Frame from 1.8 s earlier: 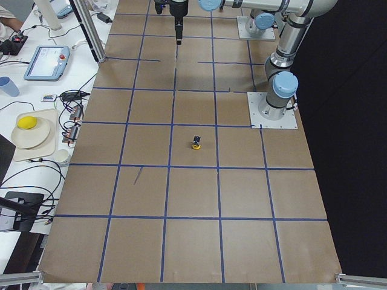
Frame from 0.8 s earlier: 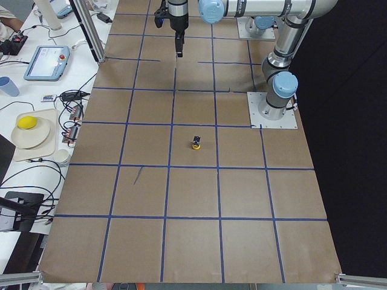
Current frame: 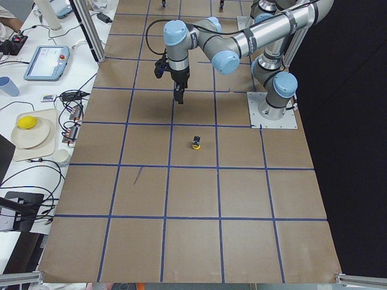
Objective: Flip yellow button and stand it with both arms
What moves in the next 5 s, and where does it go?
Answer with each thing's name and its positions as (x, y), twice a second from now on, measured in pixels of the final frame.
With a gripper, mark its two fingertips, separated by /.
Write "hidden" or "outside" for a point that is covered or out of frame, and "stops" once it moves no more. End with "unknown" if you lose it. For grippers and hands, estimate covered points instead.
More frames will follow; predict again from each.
yellow button with black body: (196, 143) (196, 143) (196, 143) (196, 143) (196, 143) (196, 143) (195, 140) (192, 120) (189, 99) hidden hidden
robot's left gripper: (182, 103)/(186, 89) (188, 133)/(192, 118) (194, 145)/(199, 130) (191, 151)/(197, 136) (194, 149)/(198, 134) (195, 148)/(199, 135) (196, 146)/(198, 138) (195, 138)/(197, 132) (190, 107)/(192, 100) (188, 69)/(189, 62) (189, 30)/(189, 21)

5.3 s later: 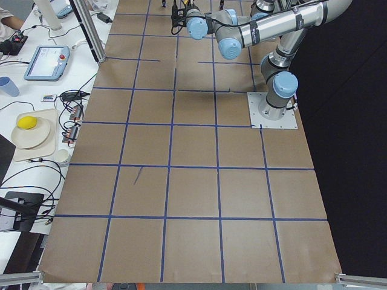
robot's left gripper: (189, 12)/(189, 3) outside outside outside outside outside outside outside (192, 4)/outside (187, 24)/(184, 5) (185, 39)/(181, 22)

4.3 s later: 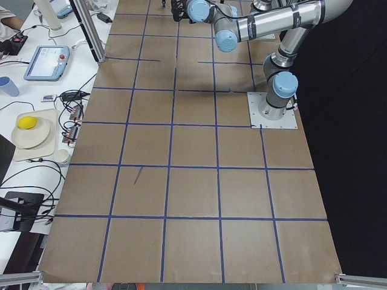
robot's left gripper: (189, 17)/outside (185, 35)/(181, 17) (185, 46)/(182, 30) (186, 51)/(186, 38) (186, 49)/(189, 37) (186, 50)/(189, 38) (187, 50)/(189, 39) (186, 50)/(189, 38) (181, 48)/(184, 36) stops
robot's right gripper: outside outside outside outside outside outside outside (188, 1)/outside (187, 2)/outside (186, 0)/outside outside

